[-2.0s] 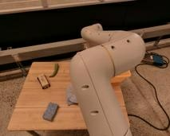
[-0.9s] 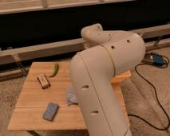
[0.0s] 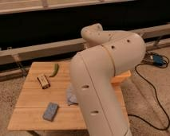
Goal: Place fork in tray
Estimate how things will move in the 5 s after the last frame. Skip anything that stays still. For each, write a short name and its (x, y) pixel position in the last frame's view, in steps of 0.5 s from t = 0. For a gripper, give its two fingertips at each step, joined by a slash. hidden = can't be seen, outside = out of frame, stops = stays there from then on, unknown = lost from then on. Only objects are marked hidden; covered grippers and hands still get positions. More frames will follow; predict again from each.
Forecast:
robot's right gripper: (87, 67)/(94, 55) (93, 68)/(100, 56) (107, 72)/(115, 60) (120, 76)/(128, 65) (129, 83)/(136, 70) (120, 88)/(126, 74) (114, 92)/(121, 80) (112, 95)/(120, 84) (112, 96)/(119, 84) (112, 97)/(119, 85) (111, 101)/(119, 90)

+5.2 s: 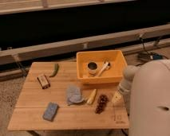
metal fork: (114, 106) (114, 106) (114, 106) hidden (120, 103) (120, 100) (120, 93) (114, 81) (109, 70) (106, 61) (105, 57)
robot's right gripper: (111, 102)/(119, 91) (109, 100)/(118, 91) (107, 99)/(116, 91) (110, 97)/(113, 94) (113, 95)/(113, 94) (114, 90)/(114, 90) (112, 82)/(113, 82) (107, 71)/(107, 70) (100, 62)/(100, 62) (98, 50)/(98, 49) (97, 48)/(98, 48)

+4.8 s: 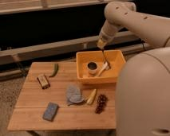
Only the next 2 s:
robot's right gripper: (98, 48)/(98, 48) (97, 48)/(98, 48) (97, 50)/(98, 46) (95, 54)/(101, 42) (94, 55)/(101, 41)

